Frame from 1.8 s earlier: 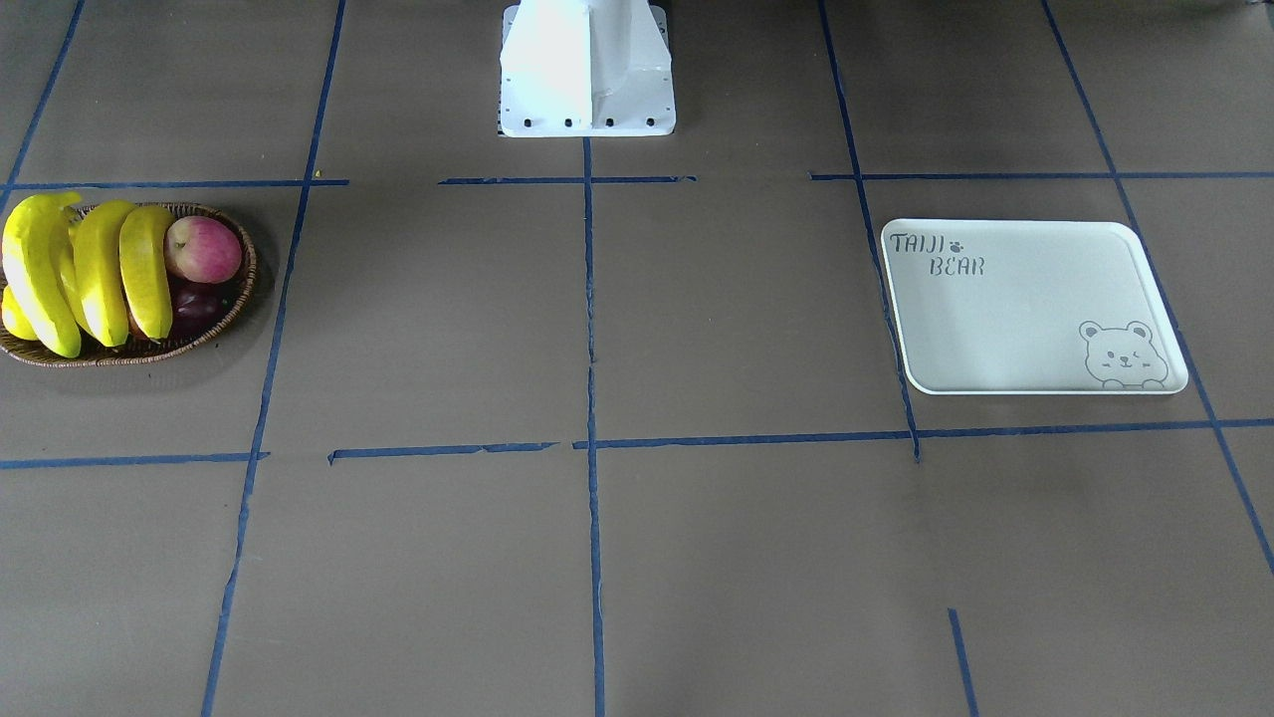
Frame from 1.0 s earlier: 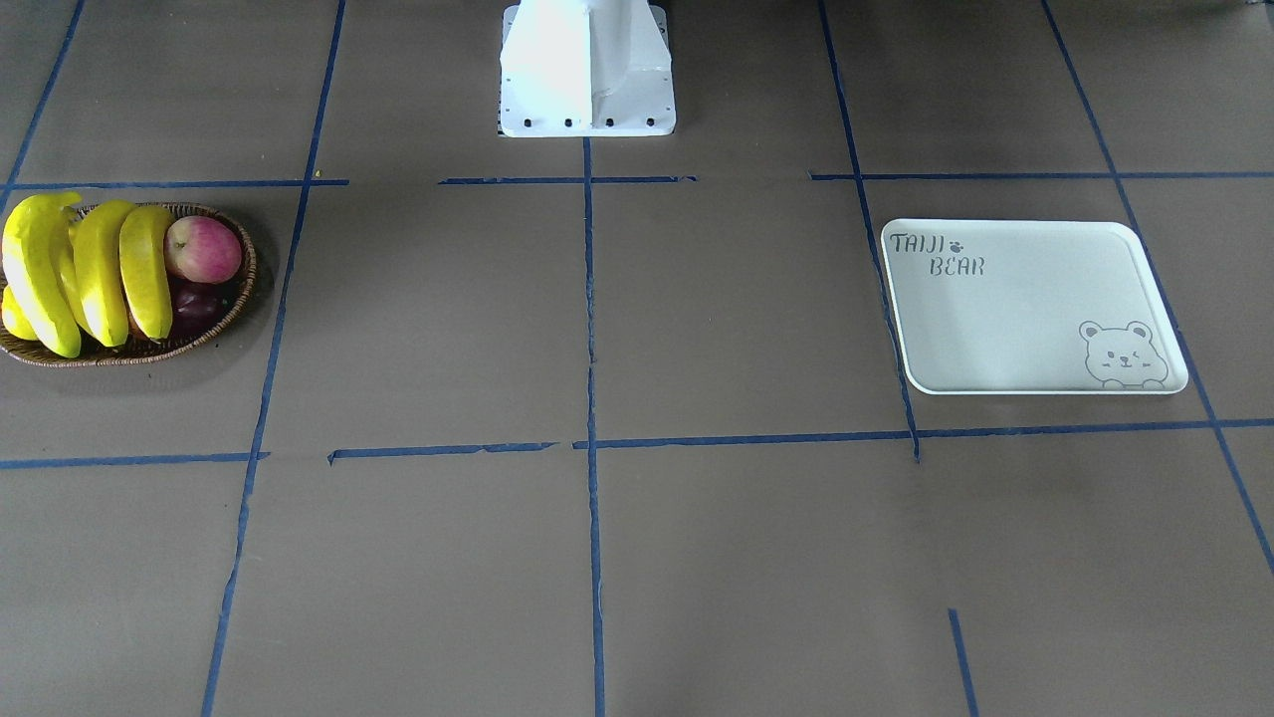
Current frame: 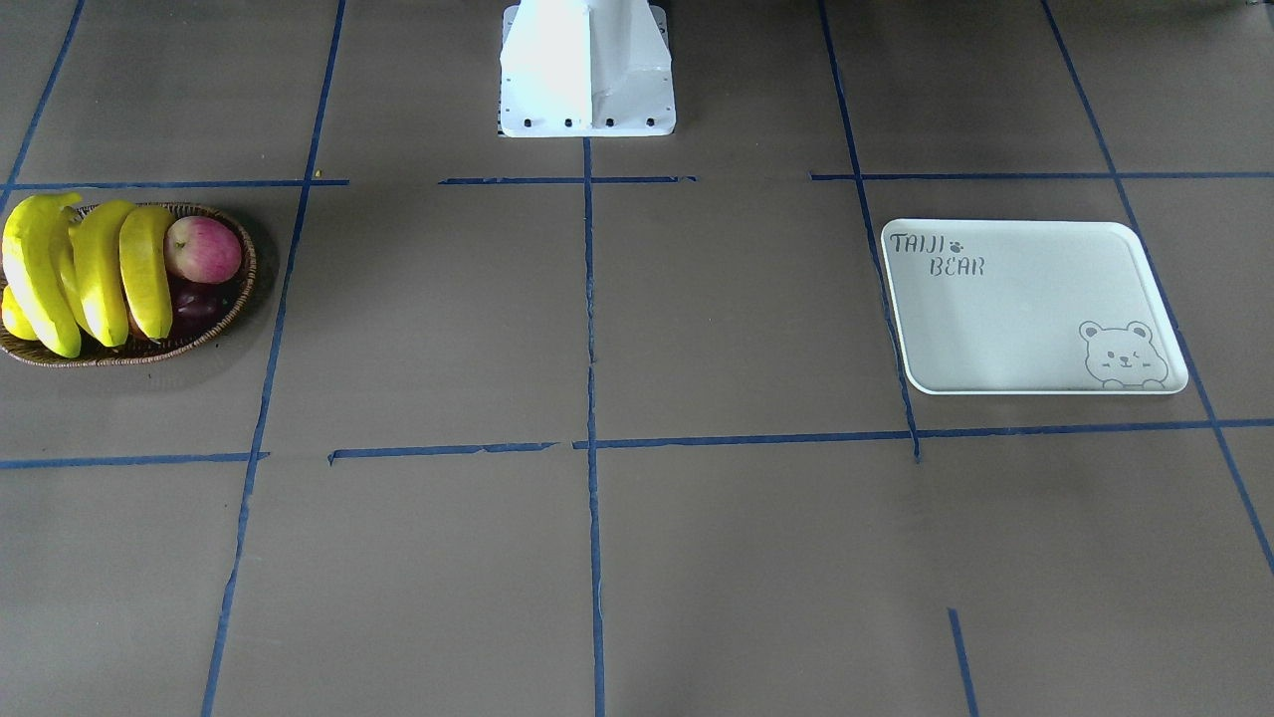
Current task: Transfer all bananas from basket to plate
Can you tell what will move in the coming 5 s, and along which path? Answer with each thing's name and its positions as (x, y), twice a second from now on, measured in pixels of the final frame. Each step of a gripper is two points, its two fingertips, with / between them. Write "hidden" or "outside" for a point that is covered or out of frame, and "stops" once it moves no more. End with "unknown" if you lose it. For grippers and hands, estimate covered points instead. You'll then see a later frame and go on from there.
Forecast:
slender yellow banana: (38, 275) (38, 275) (38, 275) (38, 275) (38, 275) (38, 275) (38, 275) (41, 275) (43, 272) (64, 260) (126, 259)
robot's right gripper: outside (13, 200)/outside (44, 213)/outside (57, 235)/outside (64, 251)/(0, 255) (68, 255)/(11, 260) (69, 257)/(17, 261) (63, 262)/(33, 265) (66, 257)/(36, 261) (87, 236)/(57, 243) (136, 219)/(108, 232)

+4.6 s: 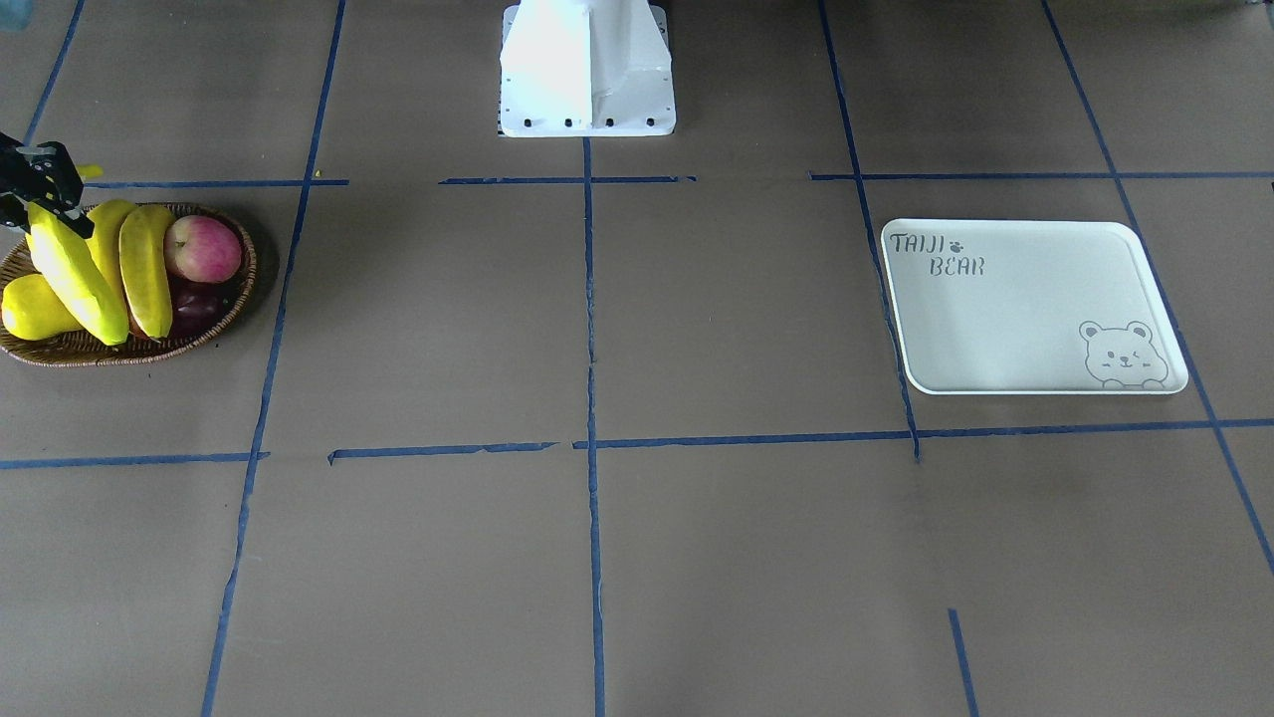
slender yellow banana: (70, 257) (143, 260) (216, 263) (297, 263) (408, 255) (520, 246) (603, 235) (637, 223) (642, 216) (648, 209) (653, 203)
robot's left gripper: outside/(1272, 193) outside outside/(1212, 252) (1143, 284)/(1079, 265) (945, 254)/(885, 235) (792, 219)/(733, 220) (707, 196)/(649, 207) (672, 206)/(616, 221) (665, 215)/(616, 231) (657, 219)/(619, 234) (653, 220)/(619, 232)
robot's right gripper: (96, 232)/(66, 241) (145, 219)/(117, 233) (199, 233)/(172, 247) (313, 240)/(286, 253) (451, 237)/(424, 249) (545, 220)/(519, 234) (624, 211)/(598, 225) (651, 199)/(625, 214) (656, 189)/(630, 205) (662, 177)/(636, 193) (663, 170)/(638, 187)

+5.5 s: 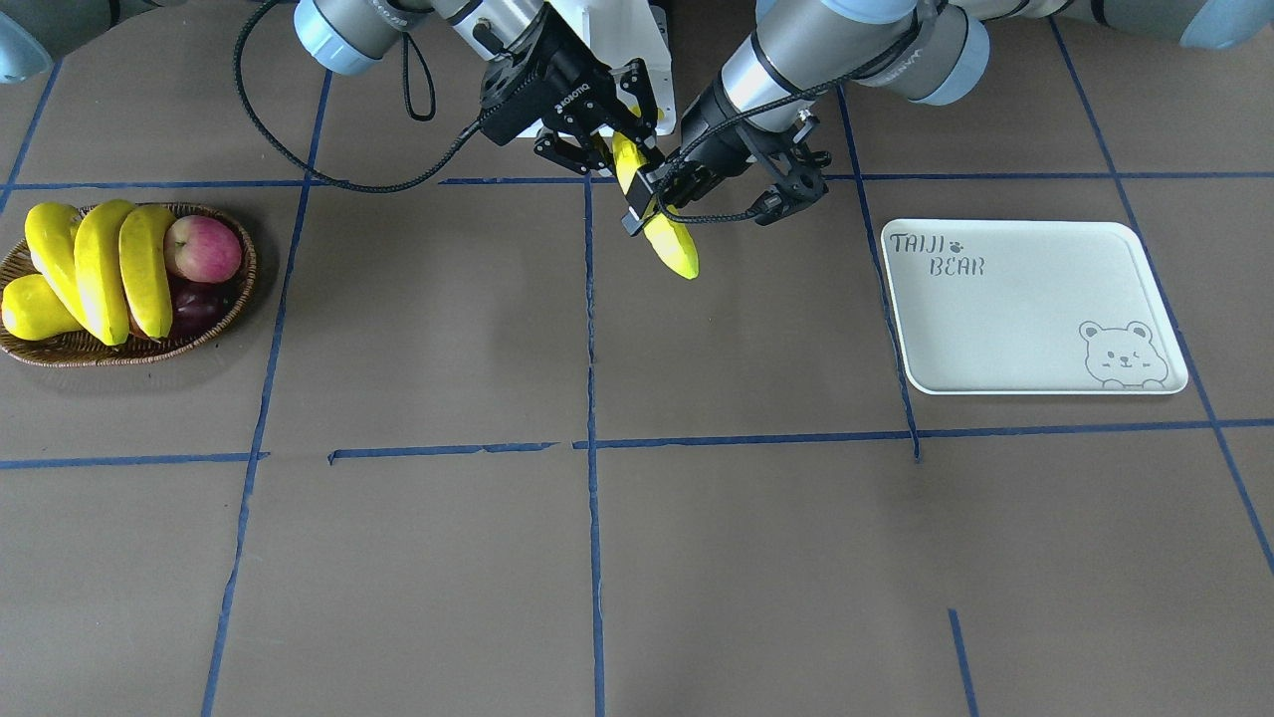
slender yellow banana: (653, 201) (660, 203) (701, 223) (808, 254) (957, 262) (1065, 280) (1127, 298) (1124, 317) (1121, 333) stops
robot's left gripper: (645, 224)/(625, 231) (650, 228)/(631, 235) (689, 261)/(671, 269) (799, 283)/(781, 290) (958, 288)/(939, 296) (1095, 308)/(1073, 315) (1133, 326)/(1112, 334) (1141, 345)/(1110, 355) (1163, 332)/(1107, 337) (1164, 327)/(1107, 327) (1163, 326)/(1107, 326)
robot's right gripper: (664, 169)/(637, 186) (672, 147)/(609, 187) (599, 170)/(533, 207) (457, 232)/(391, 262) (347, 264)/(270, 289) (190, 243)/(104, 274) (151, 239)/(65, 274) (150, 239)/(64, 274) (135, 231)/(49, 263) (86, 219)/(4, 251) (55, 225)/outside

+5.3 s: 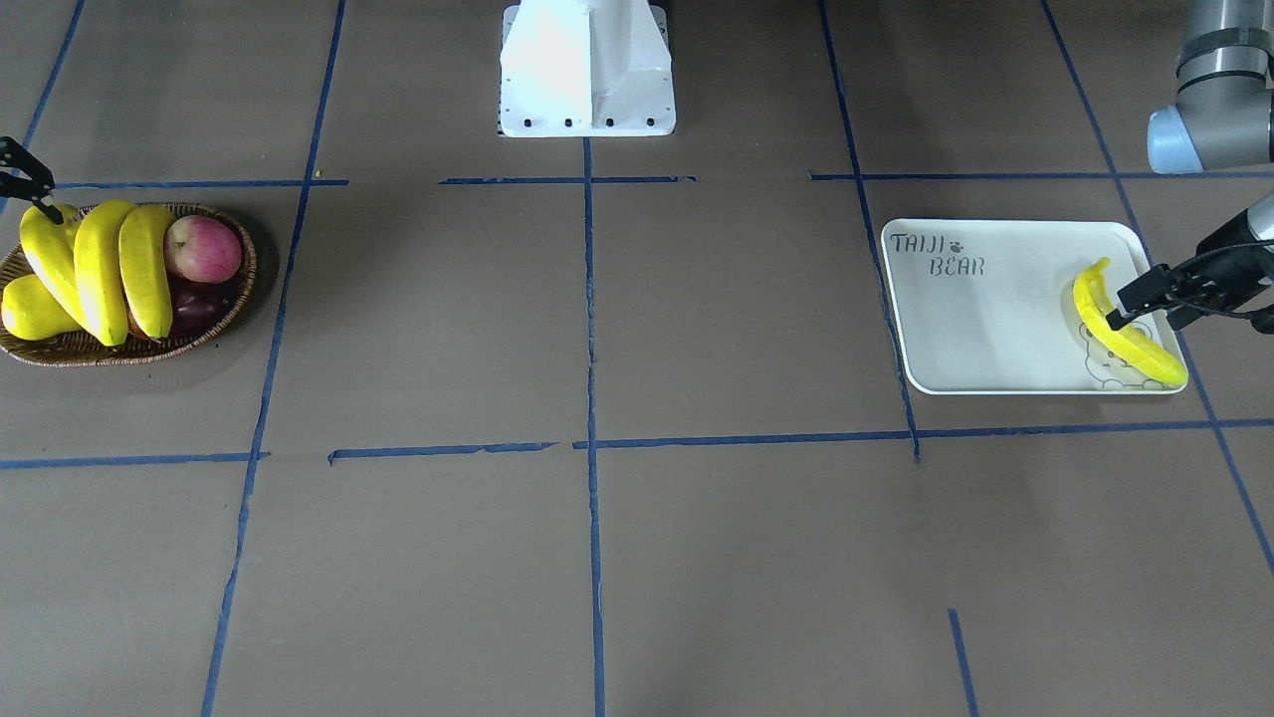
thick yellow banana: (56, 267) (56, 265) (60, 266) (44, 284) (21, 306) (29, 323) (130, 324) (231, 324) (346, 309) (465, 287) (584, 265)
robot's left gripper: (1164, 326)/(1108, 326) (1164, 325)/(1108, 326) (1165, 326)/(1109, 326) (1165, 326)/(1109, 326) (1163, 326)/(1107, 326) (1158, 326)/(1102, 325) (1128, 336)/(1072, 322) (1031, 341)/(981, 323) (897, 306)/(853, 296) (791, 285)/(751, 286) (709, 282)/(668, 296)
robot's right gripper: (65, 220)/outside (85, 218)/(26, 248) (83, 223)/(40, 245) (80, 229)/(50, 244) (48, 234)/(15, 249) outside (41, 259)/(9, 276) (233, 268)/(206, 286) (440, 251)/(414, 268) (563, 225)/(536, 241) (627, 211)/(599, 226)

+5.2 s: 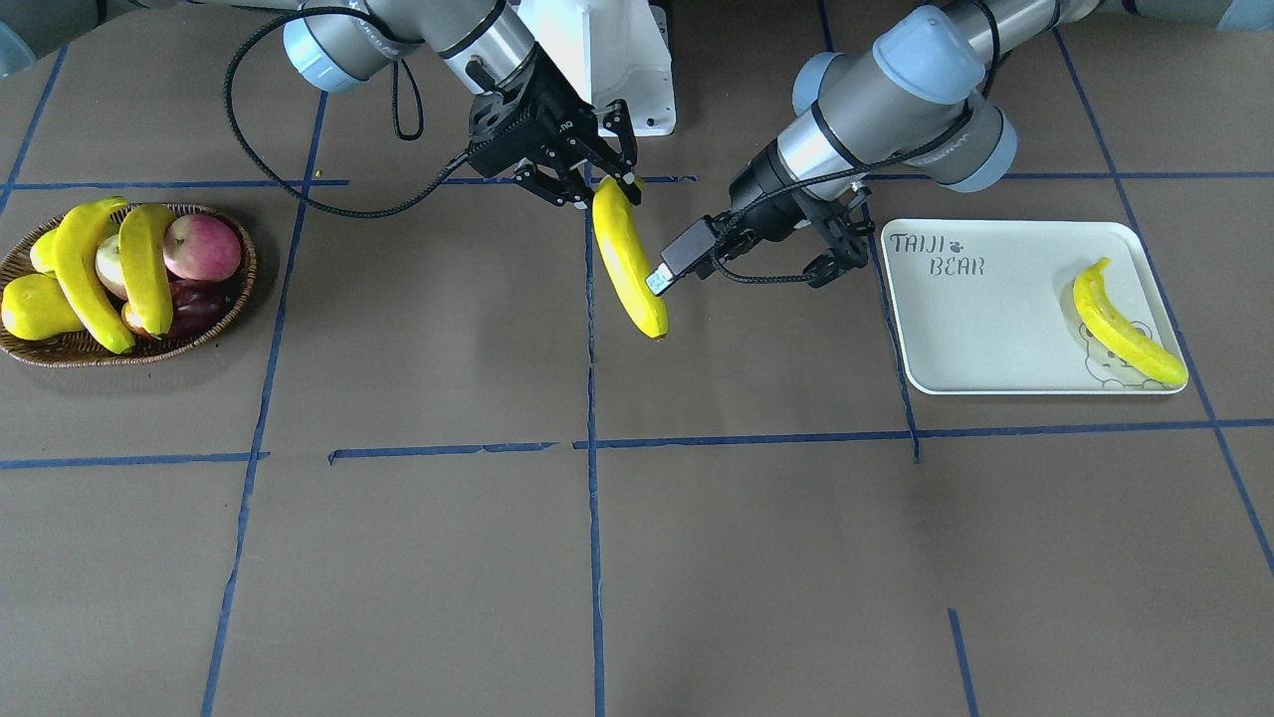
thick yellow banana: (625, 257) (642, 250) (654, 245) (656, 246) (658, 247) (693, 257) (760, 274) (853, 284) (945, 293) (1006, 305) (1045, 320)
robot's left gripper: (691, 276)/(649, 291) (665, 262)/(620, 277) (660, 266)/(617, 280) (644, 274)/(626, 281) (648, 277)/(631, 283) (668, 285)/(652, 292) (761, 309)/(748, 318) (893, 323)/(882, 333) (983, 326)/(973, 338) (1057, 337)/(1047, 350) (1105, 346)/(1090, 362)
robot's right gripper: (639, 204)/(610, 220) (660, 195)/(631, 211) (664, 193)/(635, 209) (664, 192)/(635, 208) (668, 187)/(626, 210) (667, 170)/(600, 206) (600, 170)/(529, 191) (522, 175)/(447, 188) (476, 187)/(400, 198) stops

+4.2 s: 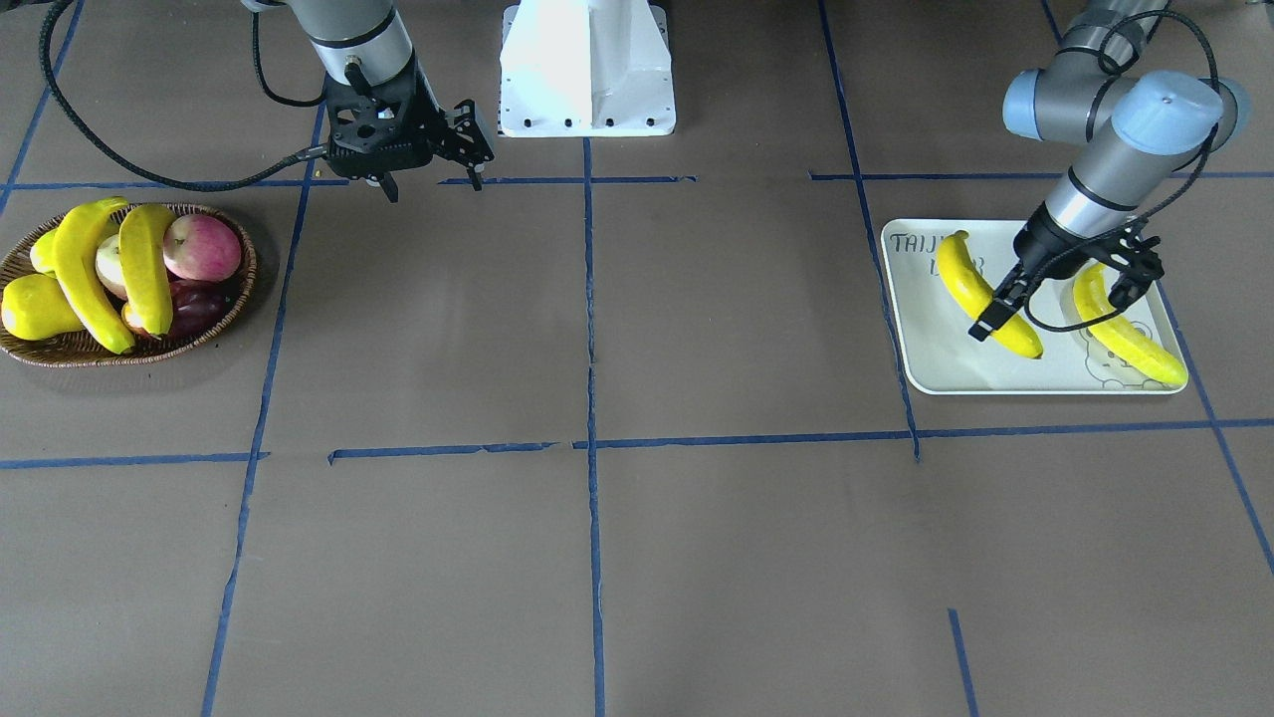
thick yellow banana: (981, 297) (1021, 311) (1060, 325) (1081, 333) stops
robot's left gripper: (1015, 330)/(1005, 342) (1078, 343)/(1067, 356) (1125, 340)/(1103, 362) (1147, 312)/(1117, 338) (1080, 292)/(1043, 306) (1059, 287)/(1020, 299) stops
robot's right gripper: (474, 188)/(397, 199) (474, 187)/(397, 198) (474, 186)/(397, 197) (430, 184)/(352, 196) (315, 182)/(232, 199) (249, 176)/(162, 193) (209, 190)/(127, 211) (186, 222)/(108, 242) (183, 238)/(111, 254) (169, 246)/(137, 254) (179, 230)/(147, 239)

